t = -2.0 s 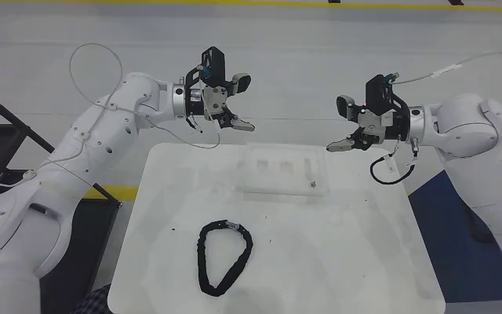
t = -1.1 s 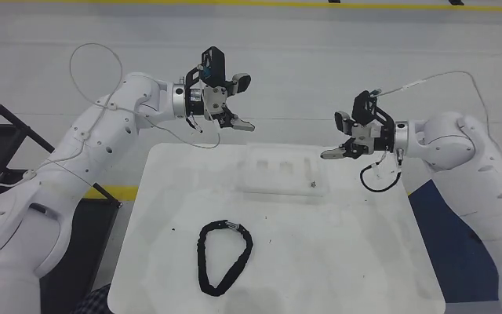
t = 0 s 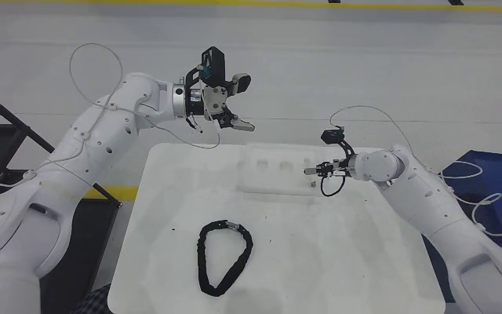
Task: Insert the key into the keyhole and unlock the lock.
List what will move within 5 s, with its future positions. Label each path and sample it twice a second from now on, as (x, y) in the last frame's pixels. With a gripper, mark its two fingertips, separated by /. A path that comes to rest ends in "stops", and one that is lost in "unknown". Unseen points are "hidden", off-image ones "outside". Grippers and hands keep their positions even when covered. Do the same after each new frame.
small metal key: (313, 185) (313, 185) (313, 185) (313, 185) (313, 185) (313, 185) (310, 181) (308, 173) (310, 166) (317, 162) (319, 162)
robot's right gripper: (303, 172)/(331, 168) (298, 178)/(327, 173) (295, 180)/(328, 175) (294, 188)/(325, 185) (304, 184)/(317, 183) (305, 186)/(313, 185) (310, 183)/(311, 183) (309, 172)/(310, 171) (308, 164)/(309, 164) (319, 162)/(320, 162) (320, 161)/(320, 161)

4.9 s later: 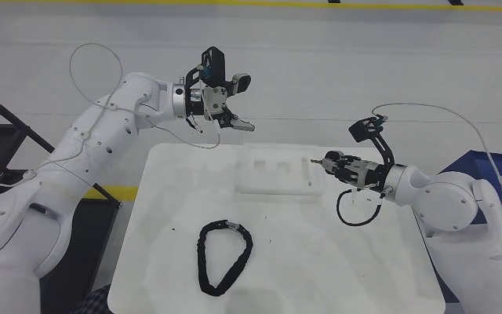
small metal key: (319, 162) (319, 162) (319, 162) (319, 162) (319, 162) (319, 162) (319, 162) (319, 162) (319, 162) (319, 162) (306, 178)
black chain lock: (224, 256) (224, 256) (224, 256) (224, 256) (224, 256) (224, 256) (224, 256) (224, 256) (224, 256) (226, 253) (239, 239)
robot's left gripper: (249, 79)/(254, 131) (247, 93)/(250, 144) (245, 134)/(243, 183) (238, 165)/(227, 211) (235, 182)/(223, 224) (235, 183)/(223, 225) (232, 201)/(218, 244) (237, 206)/(221, 246) (237, 221)/(231, 236) (241, 221)/(241, 222) (255, 211)/(255, 212)
robot's right gripper: (320, 161)/(320, 161) (320, 161)/(320, 161) (320, 161)/(320, 161) (320, 161)/(320, 161) (320, 161)/(320, 161) (320, 161)/(320, 161) (320, 161)/(320, 161) (320, 161)/(320, 161) (320, 161)/(320, 161) (320, 161)/(320, 161) (305, 179)/(306, 179)

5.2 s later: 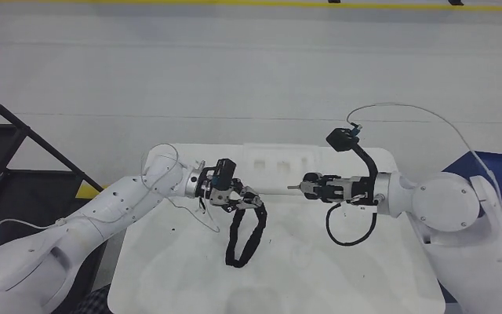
small metal key: (298, 188) (295, 188) (296, 189) (298, 192) (297, 195) (295, 198) stops
black chain lock: (246, 231) (258, 210) (265, 206) (269, 206) (271, 206) (273, 207) (274, 208) stops
robot's left gripper: (259, 202)/(259, 203) (266, 190)/(266, 192) (266, 188)/(266, 189) (286, 193)/(286, 195) (287, 192)/(287, 194) (287, 192)/(287, 193) (285, 192)/(285, 193) (287, 193)/(287, 195) (288, 196)/(288, 197) stops
robot's right gripper: (298, 186)/(299, 186) (294, 186)/(295, 186) (295, 186)/(295, 186) (296, 193)/(297, 193) (294, 195)/(294, 195) (293, 199)/(294, 199) stops

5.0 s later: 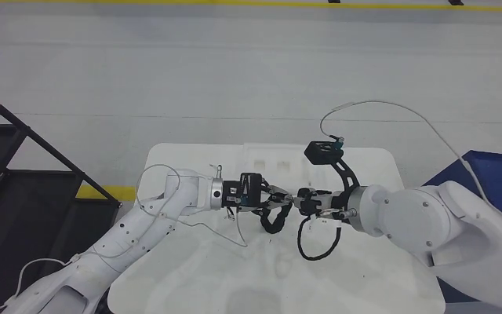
small metal key: (294, 202) (290, 201) (285, 198) (281, 187) (280, 175) (283, 181) (285, 183) (285, 186) (286, 189) (286, 192) (287, 193)
black chain lock: (275, 212) (277, 215) (275, 214) (270, 209) (267, 205) (267, 211) stops
robot's left gripper: (289, 197)/(289, 199) (292, 200)/(292, 201) (287, 198)/(287, 199) (279, 188)/(279, 189) (276, 182)/(276, 183) (278, 189)/(278, 190) (279, 191)/(279, 192) (281, 189)/(281, 190) (282, 191)/(282, 192) (282, 197)/(282, 198) (284, 198)/(284, 199)
robot's right gripper: (292, 201)/(293, 201) (290, 200)/(290, 200) (278, 197)/(300, 193) (275, 215)/(314, 180) (276, 225)/(310, 190) (285, 215)/(305, 161) (285, 228)/(295, 168) (279, 232)/(286, 172) (281, 225)/(289, 167) (286, 214)/(292, 169) (286, 196)/(287, 186)

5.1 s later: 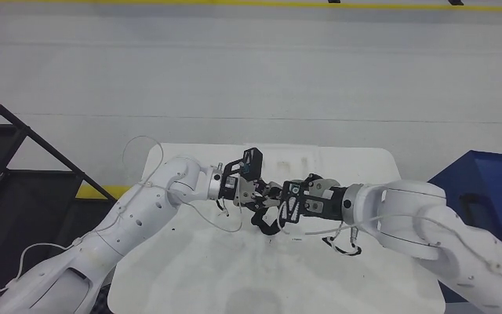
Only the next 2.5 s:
small metal key: (287, 193) (286, 197) (285, 208) (285, 232) (285, 244) (285, 245)
black chain lock: (270, 213) (278, 217) (275, 220) (271, 226) stops
robot's left gripper: (284, 198)/(284, 199) (285, 199)/(285, 201) (277, 206)/(277, 208) (276, 236)/(276, 239) (274, 190)/(272, 231) (258, 124)/(259, 171)
robot's right gripper: (285, 196)/(287, 186) (286, 190)/(286, 189) (281, 208)/(301, 165) (289, 218)/(315, 165) (291, 215)/(313, 168) (309, 184)/(321, 136)

